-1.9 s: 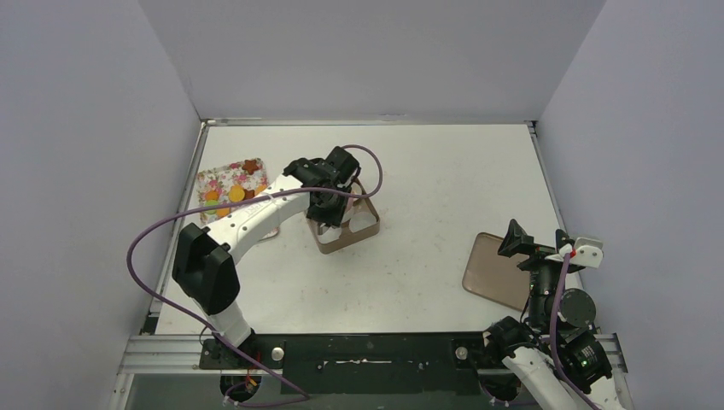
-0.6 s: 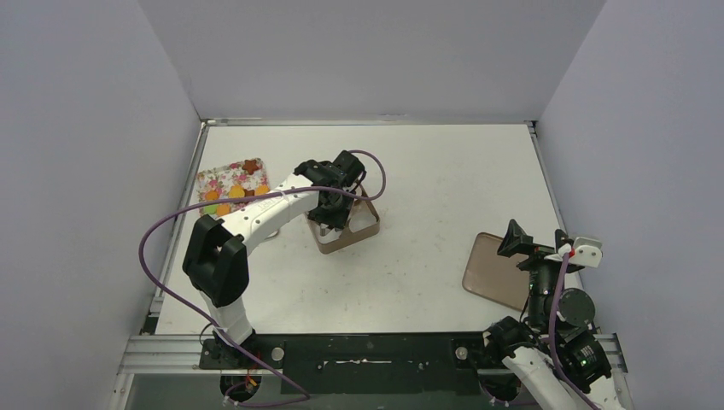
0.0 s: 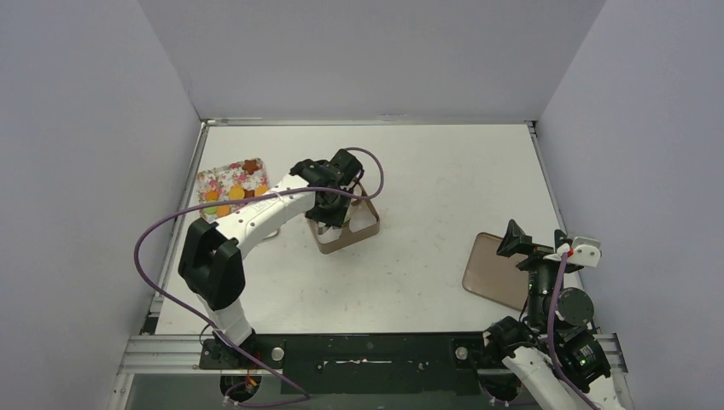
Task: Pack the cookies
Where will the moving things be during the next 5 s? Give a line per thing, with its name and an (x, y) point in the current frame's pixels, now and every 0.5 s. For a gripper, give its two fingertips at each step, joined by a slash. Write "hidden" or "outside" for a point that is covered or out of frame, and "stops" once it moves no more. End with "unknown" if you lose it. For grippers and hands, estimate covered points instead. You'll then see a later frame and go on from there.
pink-tipped metal tongs: (337, 211) (288, 192) (244, 195) (227, 211) (227, 214) (230, 219) (231, 213) (258, 206) (302, 211) (333, 225) (339, 231)
round orange cookie: (223, 212) hidden (223, 212) hidden hidden hidden hidden hidden hidden (352, 203) (358, 213)
robot's left gripper: (321, 222)/(332, 225) (284, 202)/(295, 203) (238, 209)/(249, 207) (223, 226)/(234, 222) (224, 227)/(236, 223) (228, 232)/(237, 228) (228, 230)/(235, 227) (249, 215)/(257, 213) (299, 217)/(307, 218) (326, 233)/(333, 236) (331, 237)/(338, 240)

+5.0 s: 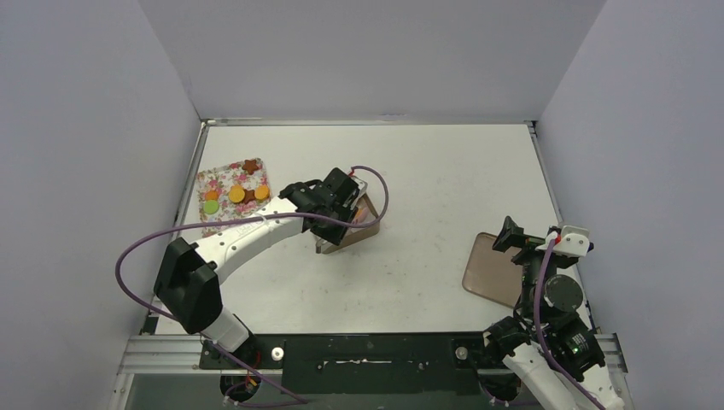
pink-tipped metal tongs: (339, 231) (343, 232) (344, 233) (344, 233) (344, 232) (342, 226) (302, 203) (249, 204) (236, 203) stops
robot's left gripper: (331, 237)/(338, 240) (335, 237)/(342, 240) (337, 237)/(343, 240) (335, 238)/(342, 242) (334, 237)/(343, 242) (332, 230)/(341, 235) (295, 211)/(303, 212) (243, 215)/(252, 214) (227, 216)/(239, 213) (232, 213)/(246, 209) (236, 215)/(248, 211)

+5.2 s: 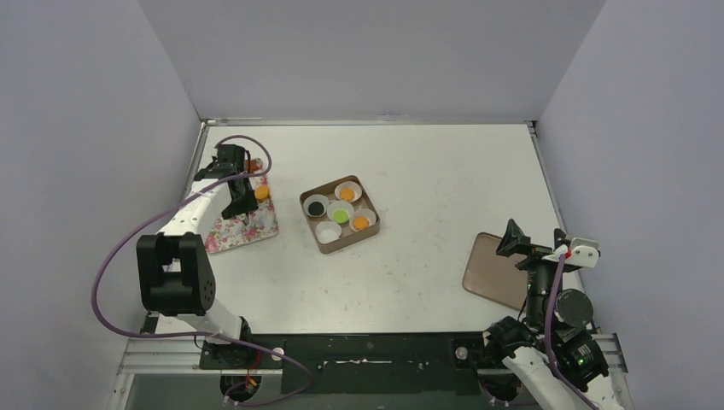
pink-tipped metal tongs: (242, 205) (244, 202) (252, 197) (289, 206) (312, 222) (318, 230) (319, 235) (319, 239) (319, 240) (319, 240) (322, 228)
robot's left gripper: (238, 216)/(248, 212) (233, 215)/(242, 212) (250, 208)/(258, 206) (281, 216)/(290, 217) (300, 232)/(309, 235) (307, 239)/(315, 243) (308, 241)/(316, 245) (307, 244)/(315, 248) (307, 245)/(316, 249) (305, 244)/(316, 250) (309, 238)/(318, 243)

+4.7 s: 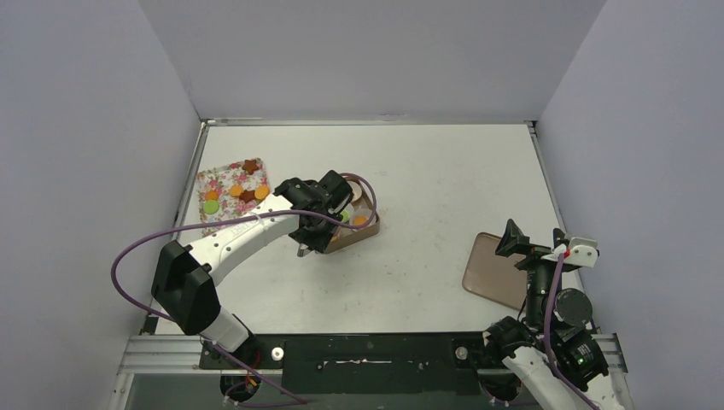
pink-tipped metal tongs: (319, 240) (324, 222) (360, 235) (379, 250) (381, 260) stops
brown tin lid: (501, 272) (501, 272) (501, 272) (501, 272) (501, 272) (501, 272) (500, 271) (496, 269) (488, 250) (468, 215) (442, 189)
robot's left gripper: (305, 244)/(316, 249) (315, 228)/(323, 232) (355, 240)/(363, 246) (374, 258)/(382, 265) (368, 263)/(382, 276) (361, 247)/(385, 265) (336, 239)/(363, 248) (328, 239)/(355, 245) (330, 236)/(357, 240) (343, 228)/(366, 230) (358, 219)/(379, 225)
robot's right gripper: (511, 218)/(553, 225) (511, 218)/(553, 225) (510, 218)/(552, 225) (498, 215)/(540, 220) (464, 207)/(503, 209) (462, 226)/(494, 237) (460, 247)/(480, 255) (463, 256)/(466, 257) (457, 242)/(457, 242) (443, 203)/(443, 203) (421, 185)/(421, 185)

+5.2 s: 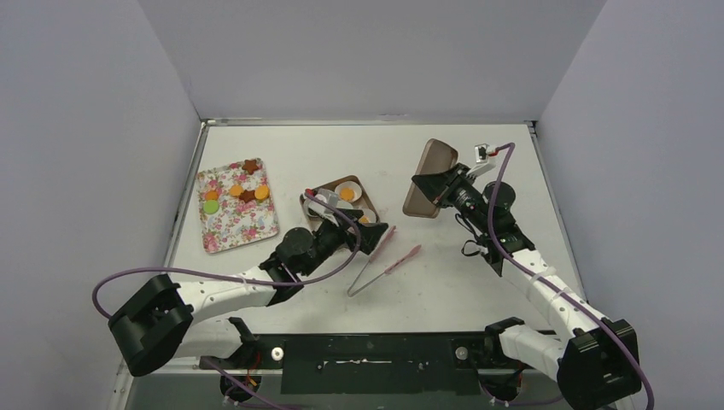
brown tin lid: (430, 179) (415, 175) (408, 174) (408, 181) (407, 184) (415, 175) (441, 157) (412, 163) (365, 173) (336, 188) (335, 192)
robot's left gripper: (365, 212)/(386, 223) (383, 199)/(405, 215) (391, 194)/(393, 196) (391, 200)/(393, 201) (396, 209)/(397, 210) (387, 207)/(398, 218) (349, 184)/(376, 197) (309, 186)/(338, 186) (283, 204)/(307, 195) (268, 212)/(290, 199) (269, 218)/(290, 204)
robot's right gripper: (415, 177)/(415, 177) (404, 171)/(404, 171) (401, 173)/(401, 173) (408, 179)/(415, 182) (417, 190)/(419, 191) (426, 177)/(427, 178) (452, 161)/(453, 162) (434, 160)/(435, 161) (380, 169)/(381, 170) (345, 186)/(346, 187) (341, 188)/(342, 189)

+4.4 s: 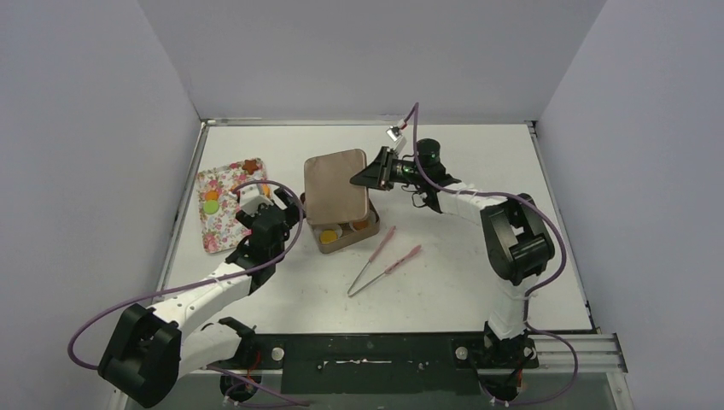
brown tin lid: (336, 187) (336, 191) (335, 195) (335, 198) (334, 200) (336, 201) (341, 202) (344, 202) stops
square cookie tin with paper cups: (339, 213) (339, 213) (339, 213) (339, 213) (341, 213) (346, 213) (351, 213) stops
round orange cookie: (328, 236) (328, 236) (328, 236) (328, 236) (330, 235) (335, 235) (340, 236) hidden hidden (346, 234) (346, 234)
robot's left gripper: (271, 211)/(293, 198) (268, 218)/(289, 204) (281, 220)/(301, 208) (292, 219)/(309, 210) (299, 216)/(308, 211) (303, 220)/(310, 216) (311, 223)/(318, 219) (321, 227)/(324, 225) (329, 230)/(331, 229) (306, 221)/(315, 216) (313, 220)/(320, 215)
robot's right gripper: (352, 181)/(352, 182) (340, 189)/(341, 189) (350, 187)/(351, 189) (356, 192)/(360, 195) (355, 192)/(361, 194) (357, 193)/(365, 193) (361, 195)/(370, 195) (365, 197)/(373, 196) (367, 198)/(375, 197) (369, 198)/(380, 196) (374, 192)/(393, 189)

